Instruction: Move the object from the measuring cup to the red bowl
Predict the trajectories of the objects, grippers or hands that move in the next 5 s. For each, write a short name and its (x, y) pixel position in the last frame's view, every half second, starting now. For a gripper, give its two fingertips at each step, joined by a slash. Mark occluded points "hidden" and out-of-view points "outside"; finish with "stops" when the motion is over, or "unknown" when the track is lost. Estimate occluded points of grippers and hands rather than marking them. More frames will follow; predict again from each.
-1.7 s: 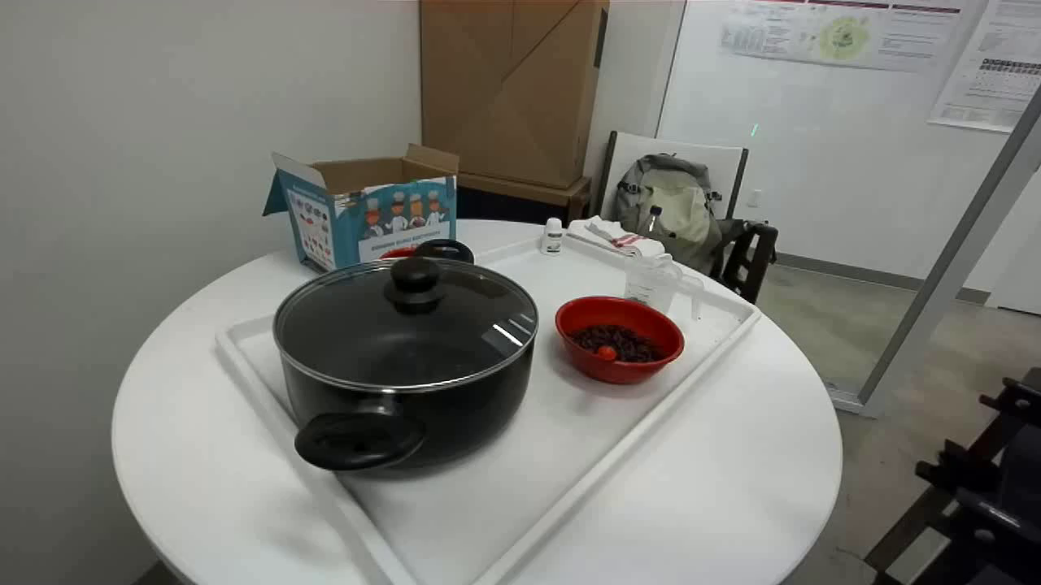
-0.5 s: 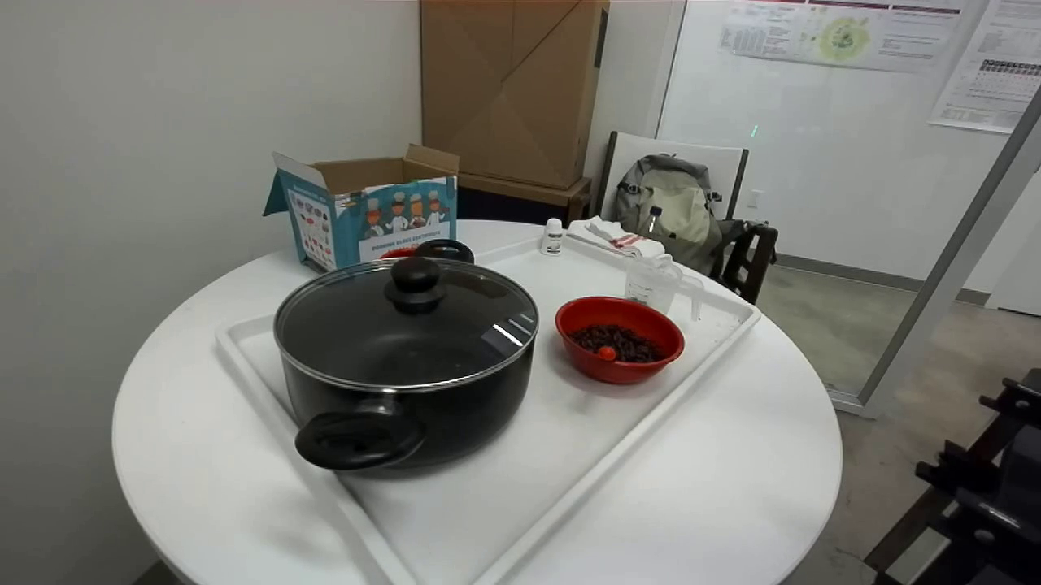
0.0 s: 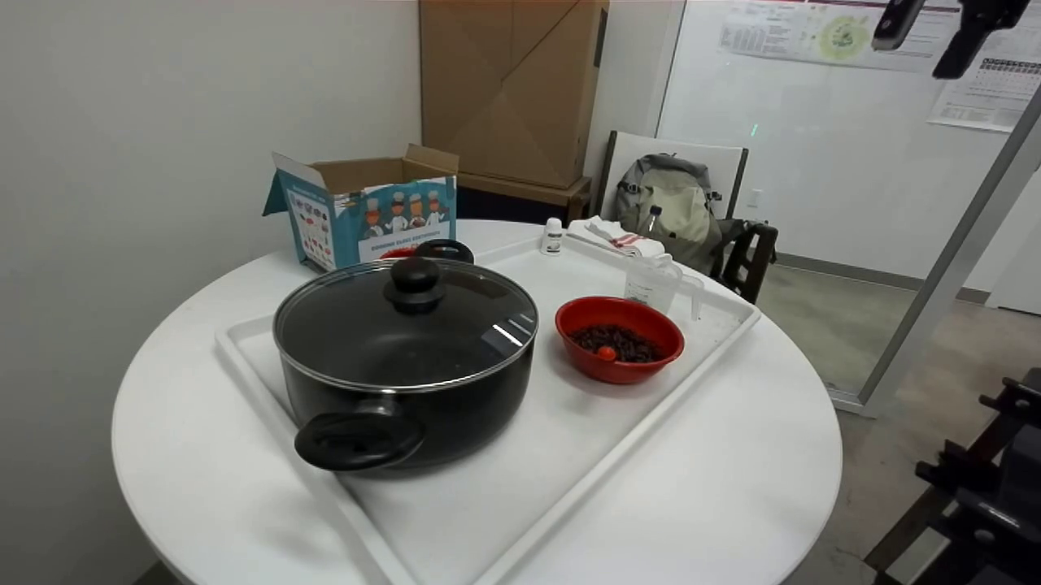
gripper: (941, 78)/(883, 54) (819, 134)/(771, 128) (707, 174)/(676, 184) (678, 201)/(657, 215) (694, 232)/(677, 249) (713, 258)/(699, 278) (717, 275)/(703, 298) (694, 288)/(679, 308) (671, 313)/(665, 320) (675, 316)/(672, 318) (686, 311)/(674, 321)

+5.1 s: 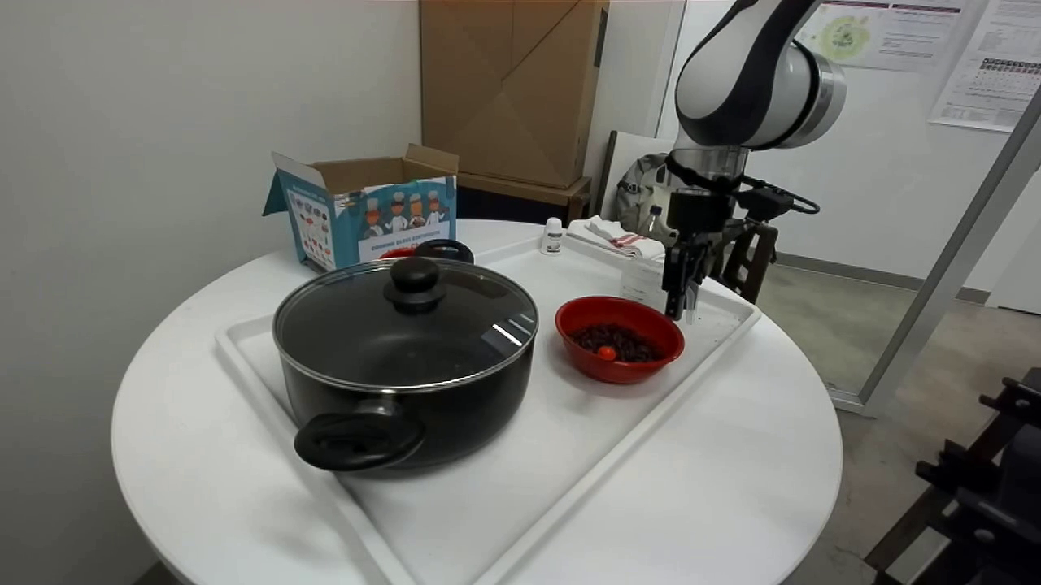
clear plastic measuring cup: (647, 289) (649, 292) (649, 291) (663, 263) (694, 222) (686, 233) (684, 276) (677, 253) (673, 231) (680, 219) (683, 213)
small portion of dark beans: hidden hidden hidden (647, 285) (678, 249) (674, 265) (677, 310) (676, 287) (677, 266) (687, 251) (690, 238)
gripper: (687, 310)/(674, 321) (691, 301)/(680, 309) (690, 300)/(685, 303) (709, 266)/(704, 268) (754, 205)/(751, 204) (748, 214)/(748, 212) (746, 252)/(748, 250) (735, 208)/(740, 209) (713, 190)/(725, 191) (709, 165)/(725, 166) (711, 161)/(730, 162)

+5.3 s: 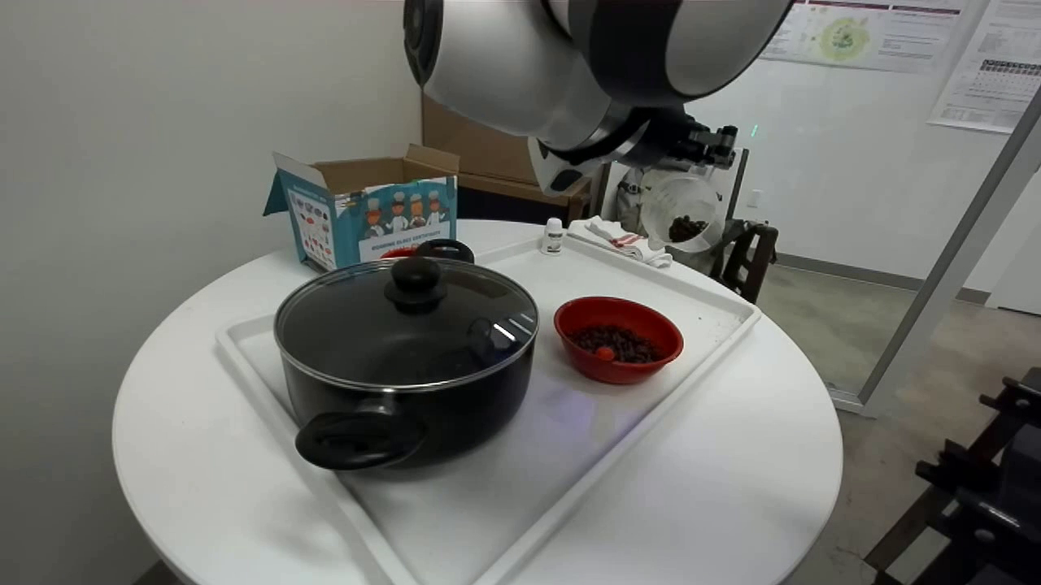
clear plastic measuring cup: (682, 210) (669, 200) hidden hidden hidden (654, 166) (654, 162) (651, 149) (646, 135) (641, 121) (637, 89)
small portion of dark beans: (686, 229) (670, 214) hidden hidden hidden (644, 169) (644, 168) hidden hidden hidden (615, 343)
gripper: (702, 157)/(722, 159) (685, 146)/(705, 151) (681, 136)/(702, 141) (693, 128)/(717, 132) (688, 115)/(712, 120) (676, 104)/(700, 109) (676, 98)/(699, 103) (672, 93)/(695, 98) (665, 82)/(688, 88) (665, 73)/(688, 79) (666, 37)/(689, 42)

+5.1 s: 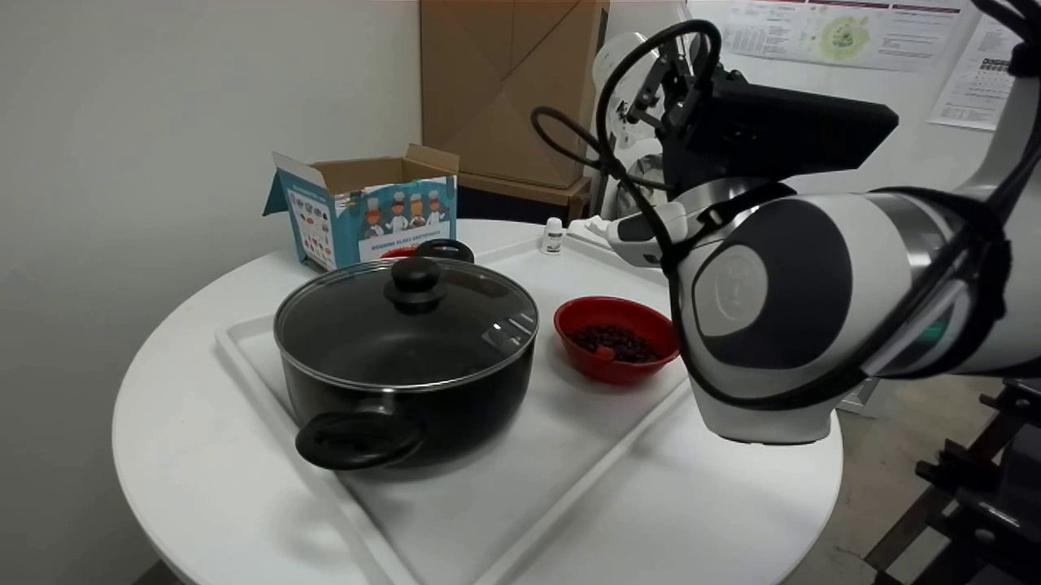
clear plastic measuring cup: (636, 84) (642, 91) (658, 138) hidden hidden (696, 117) (708, 130) (716, 145) (673, 182) (631, 219) (600, 238)
gripper: (666, 36)/(688, 41) (674, 44)/(698, 48) (699, 79)/(721, 87) (696, 107)/(715, 117) (685, 87)/(700, 98) (729, 75)/(742, 84) (760, 104)/(769, 111) (773, 112)/(778, 115) (753, 162)/(752, 162) (674, 226)/(667, 224) (610, 251)/(601, 251)

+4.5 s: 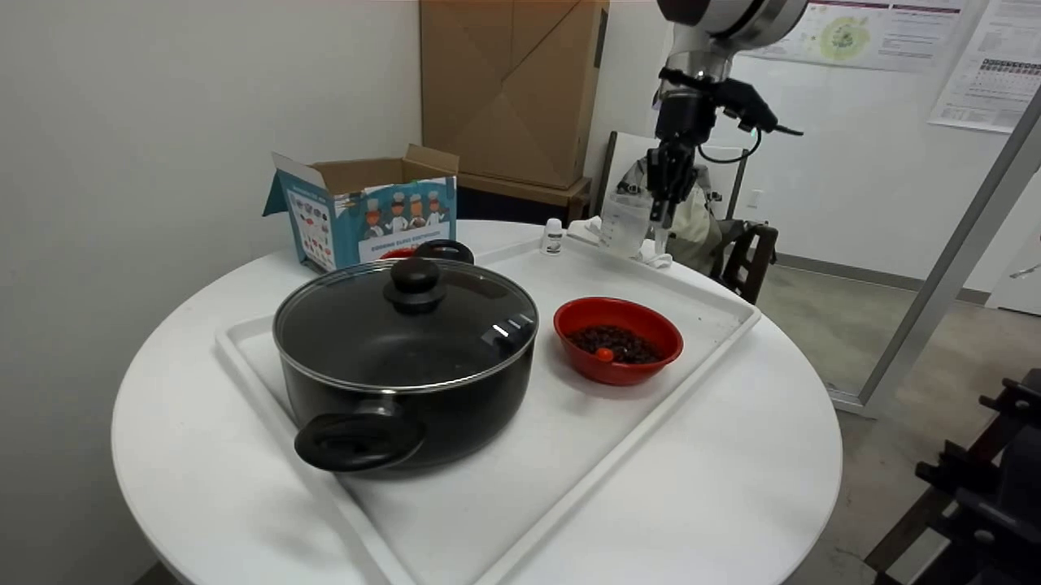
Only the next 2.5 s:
clear plastic measuring cup: (628, 221) (598, 240) (582, 253) (614, 255) (650, 267) (654, 275)
gripper: (668, 229)/(661, 227) (608, 253)/(600, 252) (609, 274)/(601, 272) (651, 264)/(642, 260) (698, 287)/(688, 286) (709, 303)/(685, 301)

